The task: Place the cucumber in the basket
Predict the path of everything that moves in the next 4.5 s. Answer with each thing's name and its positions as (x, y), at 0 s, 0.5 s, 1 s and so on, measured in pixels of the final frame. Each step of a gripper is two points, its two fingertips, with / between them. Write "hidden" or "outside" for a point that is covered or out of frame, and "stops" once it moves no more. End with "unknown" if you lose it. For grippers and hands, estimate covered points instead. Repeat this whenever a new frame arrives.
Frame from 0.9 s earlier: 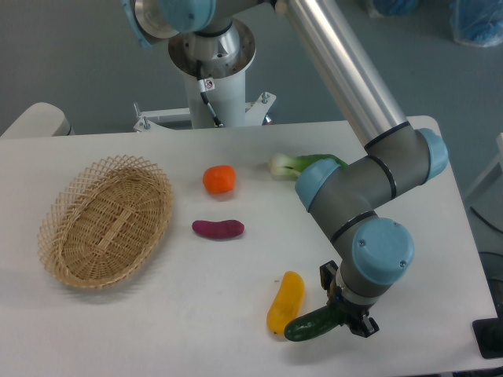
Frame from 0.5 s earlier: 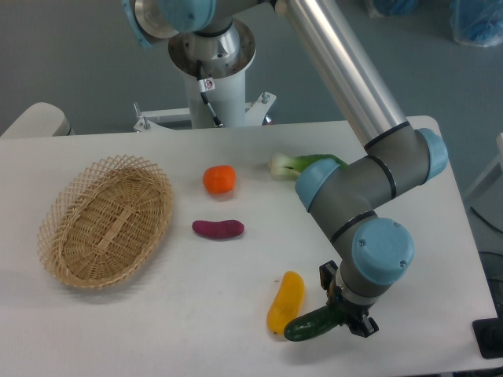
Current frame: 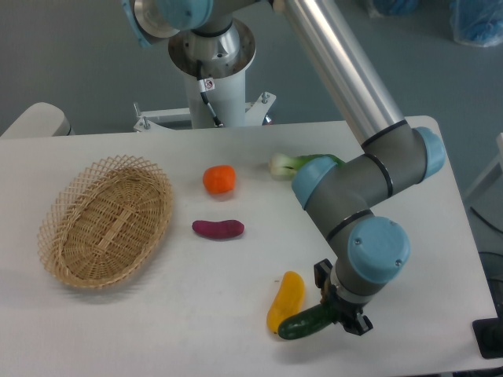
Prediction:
dark green cucumber: (317, 319) (253, 288) (192, 260) (148, 243) (105, 227) (107, 228) stops
gripper: (337, 318)/(334, 314) (278, 285)/(275, 281) (206, 252)/(203, 248) (147, 220)/(145, 215) (113, 227)/(109, 220) (121, 240)/(104, 204) (151, 253)/(130, 217) (211, 278)/(187, 241) (313, 307)/(287, 268) (350, 332)/(322, 290)

